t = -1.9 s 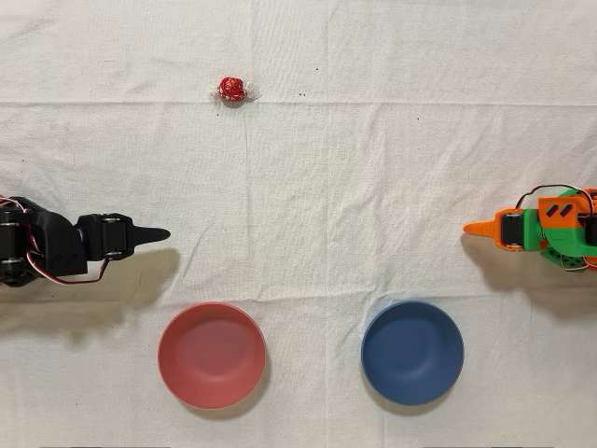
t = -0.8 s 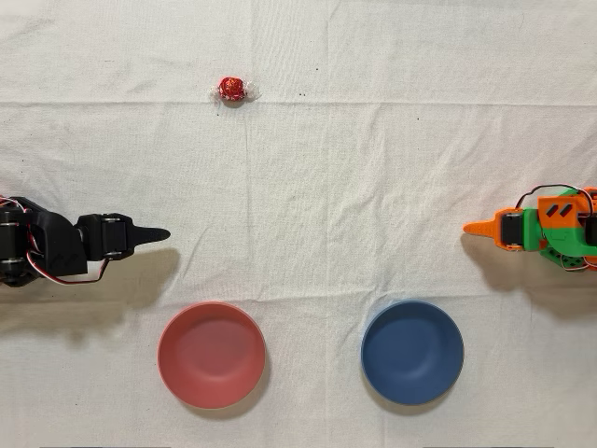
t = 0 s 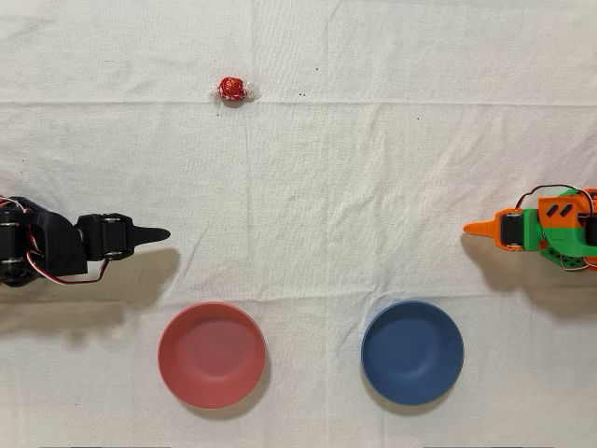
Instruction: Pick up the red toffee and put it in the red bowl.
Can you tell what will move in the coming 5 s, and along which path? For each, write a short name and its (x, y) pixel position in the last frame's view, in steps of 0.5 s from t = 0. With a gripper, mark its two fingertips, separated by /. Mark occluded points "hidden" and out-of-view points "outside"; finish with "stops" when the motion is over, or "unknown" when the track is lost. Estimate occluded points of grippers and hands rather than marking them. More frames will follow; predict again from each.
gripper: (166, 234)/(166, 234) (166, 234)/(166, 234) (166, 234)/(166, 234) (171, 233)/(171, 233) (185, 179)/(185, 179) (182, 119)/(182, 119) (193, 102)/(193, 102) (199, 104)/(212, 78) (213, 100)/(226, 71) (221, 96)/(232, 66) (227, 95)/(238, 65)

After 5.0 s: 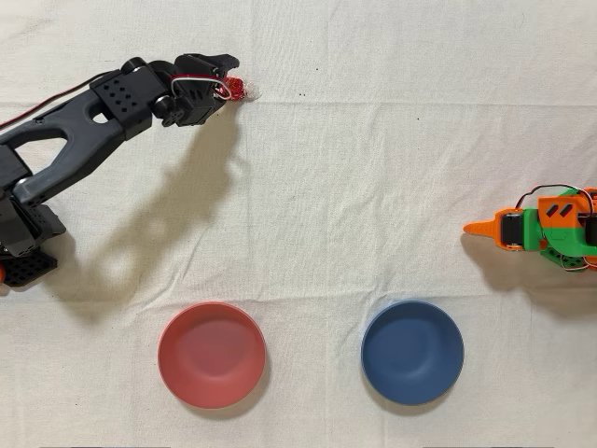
red wrapped toffee: (233, 90) (233, 90) (233, 90) (234, 90) (234, 90) (232, 111) (237, 169) (233, 270) (220, 350) (210, 353) (223, 340)
gripper: (227, 95)/(238, 65) (228, 98)/(239, 69) (233, 101)/(243, 74) (233, 102)/(239, 84) (231, 103)/(237, 89) (234, 115)/(239, 102) (238, 164)/(245, 150) (240, 266)/(251, 256) (215, 352)/(228, 348) (199, 361)/(213, 358) (196, 366)/(226, 360)

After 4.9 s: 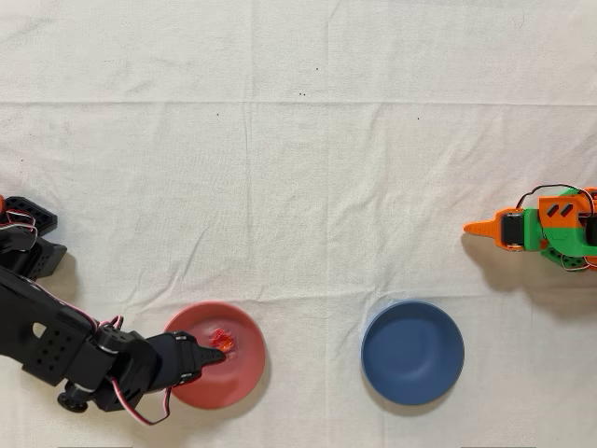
red wrapped toffee: (222, 341) (228, 339) (235, 338) stops
gripper: (198, 364)/(222, 359) (192, 369)/(223, 363) (207, 370)/(207, 370) (225, 293)/(225, 293) (204, 251)/(204, 251) (195, 243)/(195, 243) (185, 238)/(185, 238) (166, 238)/(166, 238) stops

